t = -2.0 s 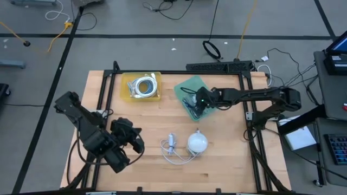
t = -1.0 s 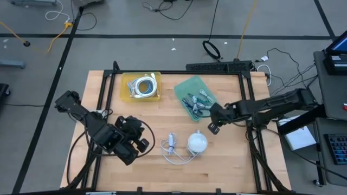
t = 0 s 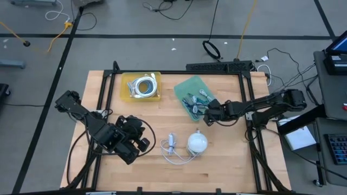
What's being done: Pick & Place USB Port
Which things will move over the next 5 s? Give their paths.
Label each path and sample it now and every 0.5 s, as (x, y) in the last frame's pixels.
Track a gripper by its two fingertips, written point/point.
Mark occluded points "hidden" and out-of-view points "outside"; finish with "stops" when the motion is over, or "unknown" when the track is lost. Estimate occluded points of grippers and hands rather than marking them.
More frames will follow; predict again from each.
green plastic tray of cables: (196, 97) (194, 96) (193, 95) (192, 94) (192, 92) (193, 89) (193, 87) (193, 85) stops
robot's left gripper: (145, 129)/(145, 129) (144, 129)/(144, 129) (144, 128)/(144, 128) (145, 126)/(145, 127) (144, 129)/(144, 129) (144, 129)/(144, 129) (143, 132)/(143, 132) (143, 132)/(143, 132) (141, 130)/(141, 130) (137, 124)/(137, 124) (132, 114)/(132, 114)
robot's right gripper: (214, 110)/(214, 110) (210, 106)/(210, 106) (195, 113)/(195, 113) (183, 119)/(183, 119) (193, 114)/(193, 114) (202, 109)/(202, 109) (203, 106)/(203, 106) (206, 98)/(206, 98) (205, 93)/(205, 93) (206, 94)/(206, 94) (202, 103)/(202, 103)

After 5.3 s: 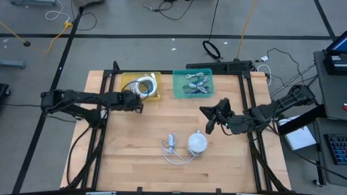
robot's left gripper: (133, 106)/(133, 106) (135, 100)/(135, 100) (139, 98)/(139, 98) (141, 98)/(141, 98) (154, 106)/(154, 106) (134, 114)/(134, 114) (124, 110)/(124, 110) (132, 113)/(132, 113) stops
robot's right gripper: (200, 107)/(200, 107) (200, 109)/(200, 109) (200, 109)/(200, 109) (200, 109)/(200, 109) (197, 111)/(197, 111) (209, 115)/(209, 115) (226, 112)/(226, 112) (220, 123)/(220, 123) (218, 126)/(218, 126) (219, 125)/(219, 125) (219, 124)/(219, 124)

